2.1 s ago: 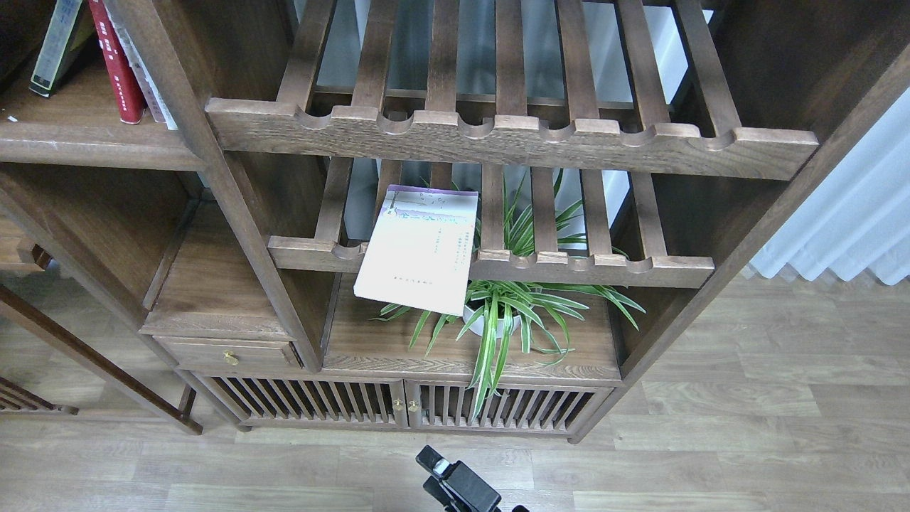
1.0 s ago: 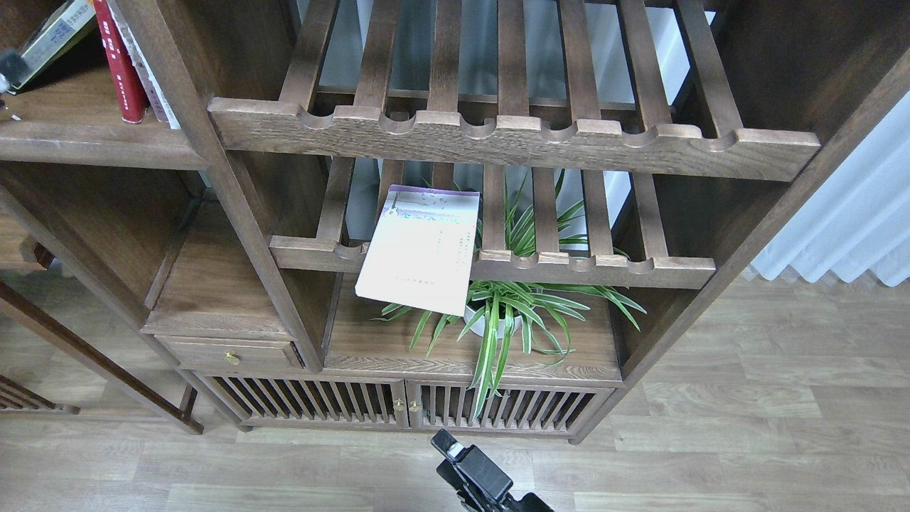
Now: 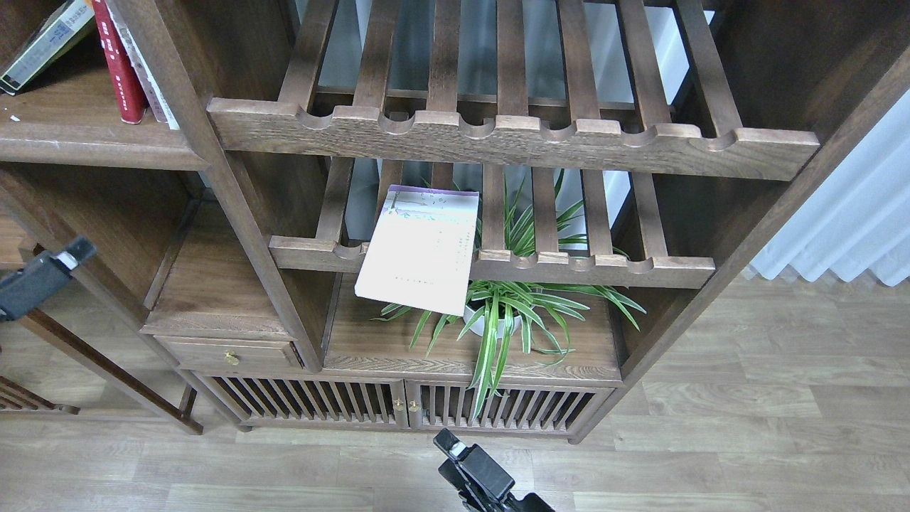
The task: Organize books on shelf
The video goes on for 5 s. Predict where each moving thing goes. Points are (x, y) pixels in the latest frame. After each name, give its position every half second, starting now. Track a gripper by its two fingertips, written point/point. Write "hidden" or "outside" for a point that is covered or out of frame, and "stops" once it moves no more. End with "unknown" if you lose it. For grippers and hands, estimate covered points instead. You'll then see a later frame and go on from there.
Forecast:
white and lilac book: (418, 249) (418, 249) (418, 249) (418, 249) (418, 249) (418, 249) (418, 249) (421, 235) (414, 284) (401, 342) (370, 380)
robot's left gripper: (59, 231)/(118, 289) (75, 272)/(131, 324) (92, 318)/(146, 367) (70, 339)/(126, 385) (62, 336)/(119, 382) (46, 329)/(106, 374) (46, 328)/(106, 373) (46, 326)/(106, 371) (111, 342)/(168, 381) (196, 360)/(244, 401) (255, 363)/(301, 406)
robot's right gripper: (465, 427)/(419, 474) (466, 428)/(420, 475) (467, 417)/(420, 463) (469, 318)/(421, 361) (468, 282)/(420, 324) (459, 276)/(419, 315) (451, 271)/(431, 289) (442, 263)/(440, 265) (440, 322)/(437, 325) (426, 381)/(423, 384) (406, 408)/(403, 411)

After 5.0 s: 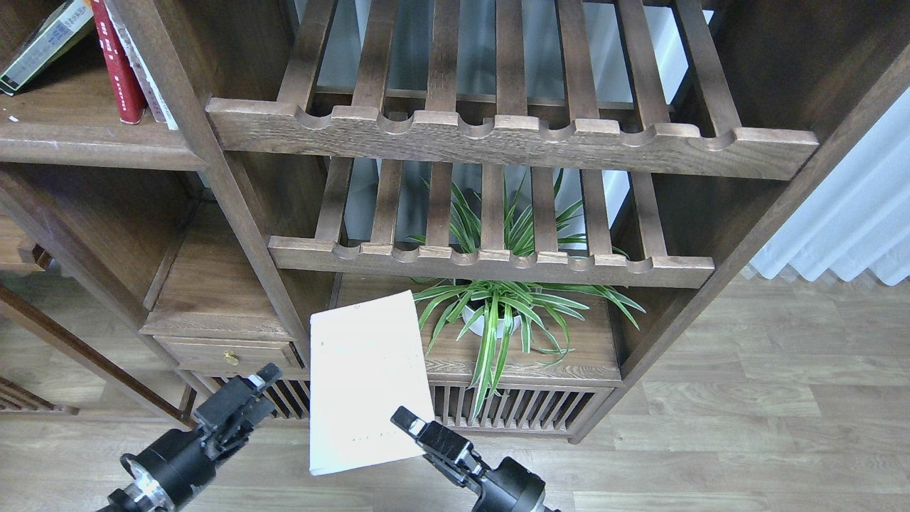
white and lilac book: (368, 383) (353, 397) (352, 400) (354, 400) (336, 394) (268, 371) (185, 332) (52, 183) (0, 97) hidden hidden
robot's left gripper: (258, 364)/(303, 407) (299, 371)/(342, 415) (330, 372)/(356, 398) (352, 387)/(357, 393) (339, 385)/(344, 390) (275, 359)/(279, 364) (144, 288)/(150, 294) outside outside outside outside
robot's right gripper: (404, 409)/(401, 413) (387, 425)/(384, 429) (385, 426)/(382, 431) (386, 426)/(382, 431) (407, 405)/(373, 453) (414, 402)/(372, 466) stops

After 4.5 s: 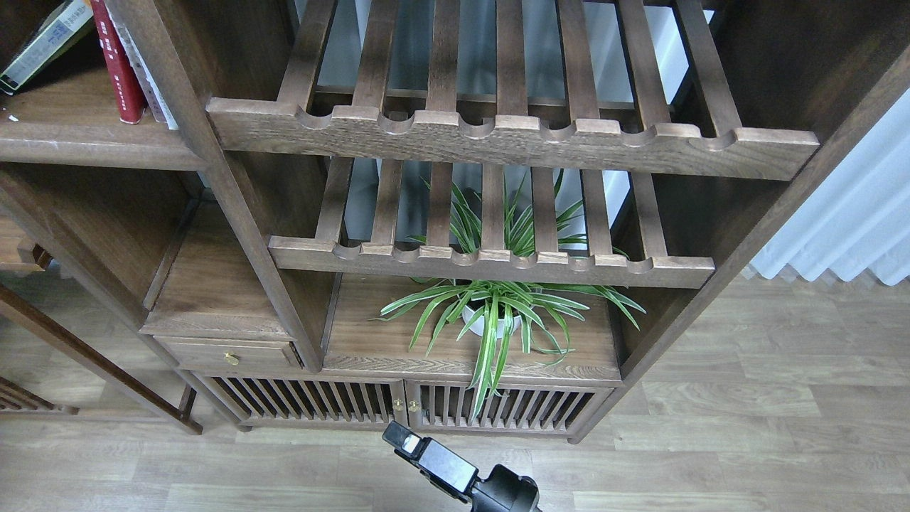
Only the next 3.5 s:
robot's left gripper: outside outside outside outside outside outside outside/(30, 116) (50, 128)/(93, 186)
robot's right gripper: (416, 402)/(374, 465) (416, 401)/(374, 464) (417, 397)/(374, 460) (419, 395)/(376, 457) (435, 376)/(390, 434) (450, 352)/(403, 407) stops

